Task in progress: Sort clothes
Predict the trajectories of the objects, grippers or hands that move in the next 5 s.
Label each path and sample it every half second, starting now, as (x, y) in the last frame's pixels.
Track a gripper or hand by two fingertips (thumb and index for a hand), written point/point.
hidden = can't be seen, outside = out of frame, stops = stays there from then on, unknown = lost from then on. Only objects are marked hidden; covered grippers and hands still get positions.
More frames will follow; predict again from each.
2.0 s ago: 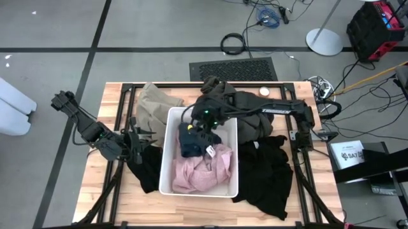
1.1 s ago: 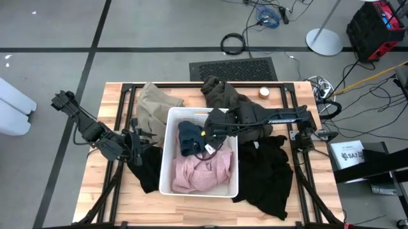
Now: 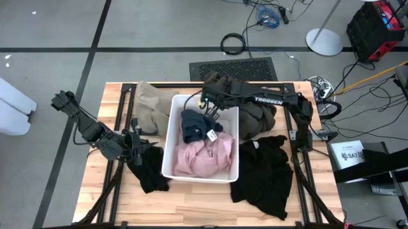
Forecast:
white plastic basket: (201, 138) (198, 127) (197, 128) (197, 128) (197, 128) (197, 128) (197, 127) (199, 121) (201, 116) stops
pink garment: (203, 155) (198, 144) (198, 146) (198, 146) (198, 146) (198, 146) (198, 144) (201, 137) (203, 131) stops
navy garment with tag: (199, 126) (198, 114) (198, 115) (198, 115) (198, 115) (198, 115) (197, 114) (196, 109) (195, 105) stops
robot's left gripper: (158, 135)/(159, 142) (158, 135)/(159, 142) (158, 135)/(159, 142) (158, 135)/(159, 142) (158, 135)/(159, 142) (158, 135)/(159, 142) (159, 135)/(159, 142) (159, 135)/(159, 142) (159, 135)/(159, 143) (158, 134)/(159, 141) (150, 115)/(154, 121)
robot's right gripper: (220, 100)/(220, 100) (216, 88)/(216, 88) (209, 100)/(209, 100) (206, 142)/(206, 142) (209, 164)/(209, 164) (209, 180)/(209, 180) (216, 178)/(216, 178) (224, 158)/(224, 158) (229, 156)/(229, 156) (241, 160)/(241, 160) (241, 160)/(241, 160)

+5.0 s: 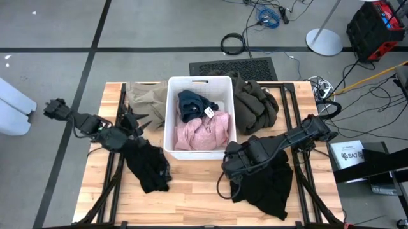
beige garment: (148, 104) (148, 104) (148, 104) (148, 104) (148, 103) (143, 102) (131, 113) (137, 114) (143, 114) (152, 142) (162, 177)
robot's left gripper: (150, 115)/(154, 121) (148, 102)/(151, 108) (143, 99)/(144, 105) (148, 99)/(149, 105) (142, 96)/(142, 97) (139, 79)/(139, 79) (99, 79)/(99, 79) (83, 91)/(83, 91) (117, 69)/(117, 69) (131, 123)/(131, 123) (154, 176)/(154, 176)
robot's right gripper: (241, 160)/(241, 160) (237, 156)/(237, 156) (237, 157)/(237, 157) (234, 157)/(234, 157) (231, 147)/(231, 147) (236, 168)/(236, 168) (226, 186)/(226, 186) (210, 182)/(210, 182) (202, 156)/(202, 156) (213, 151)/(213, 151) (217, 164)/(217, 163)

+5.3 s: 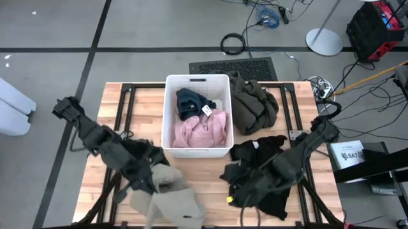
beige garment: (168, 198) (173, 208) (172, 208) (172, 208) (172, 208) (171, 209) (171, 209) (172, 209) stops
robot's left gripper: (158, 196)/(158, 196) (150, 222)/(150, 222) outside outside outside outside (170, 228)/outside (170, 228)/outside stops
robot's right gripper: (220, 177)/(220, 177) (208, 190)/(208, 190) (200, 182)/(200, 182) (191, 205)/(192, 198) (189, 201)/(193, 192) (183, 202)/(183, 202) (195, 195)/(195, 195) (190, 190)/(190, 189) (187, 192)/(191, 183) (183, 196)/(188, 189) (177, 199)/(177, 199)

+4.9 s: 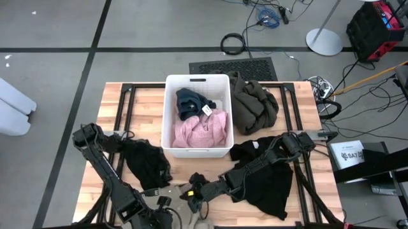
beige garment: (172, 209) (182, 199) (195, 193) (207, 196) stops
robot's left gripper: (172, 226)/outside (176, 217)/(174, 221) (170, 171)/(170, 176) (170, 180)/(170, 185) (174, 185)/(174, 189) (179, 185)/(179, 191) (178, 173)/(180, 181) (180, 169)/(183, 175) (183, 168)/(185, 174) (185, 177)/(187, 183) (192, 180)/(192, 181)
robot's right gripper: (180, 196)/(180, 195) (182, 193)/(182, 193) (211, 173)/(211, 173) (218, 188)/(218, 188) (219, 190)/(219, 190) (217, 193)/(217, 193) (218, 194)/(218, 194) stops

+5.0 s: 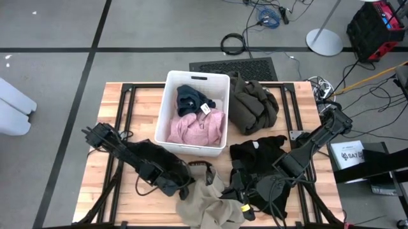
beige garment: (207, 198) (207, 200) (205, 198) (187, 170) (190, 179) (189, 193) stops
robot's left gripper: (192, 180)/(192, 181) (190, 186)/(190, 186) (183, 185)/(183, 185) (160, 157)/(160, 157) (167, 183)/(167, 183) (169, 204)/(169, 204) (162, 192)/(163, 192) (163, 190)/(163, 198) (163, 175)/(164, 183) (161, 173)/(162, 181) (160, 175)/(160, 183)
robot's right gripper: (220, 197)/(220, 197) (221, 199)/(221, 199) (219, 195)/(219, 195) (228, 162)/(228, 162) (221, 198)/(221, 198) (215, 198)/(215, 198) (219, 186)/(219, 186) (218, 188)/(222, 180) (216, 188)/(219, 178) (218, 185)/(218, 184) (217, 179)/(217, 179)

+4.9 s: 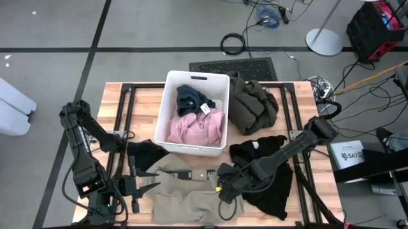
beige garment: (193, 192) (183, 192) (173, 191) (178, 186) (178, 185) (179, 184) (182, 184) stops
human hand: outside outside outside outside outside outside outside outside (385, 34)/(376, 31) (386, 29)/(379, 26) (392, 29)/(386, 28)
robot's left gripper: (159, 175)/(160, 183) (160, 175)/(160, 183) (157, 197)/(155, 205) (179, 202)/(178, 209) (200, 186)/(200, 192) (192, 190)/(191, 197) (168, 183)/(167, 190) (164, 184)/(164, 192) stops
robot's right gripper: (222, 180)/(222, 180) (187, 185)/(187, 185) (181, 178)/(181, 178) (191, 169)/(191, 169) (196, 176)/(196, 176) (196, 176)/(196, 176) (192, 176)/(192, 176) (179, 190)/(179, 190) (175, 213)/(173, 203) (184, 211)/(182, 199) (201, 196)/(200, 185)

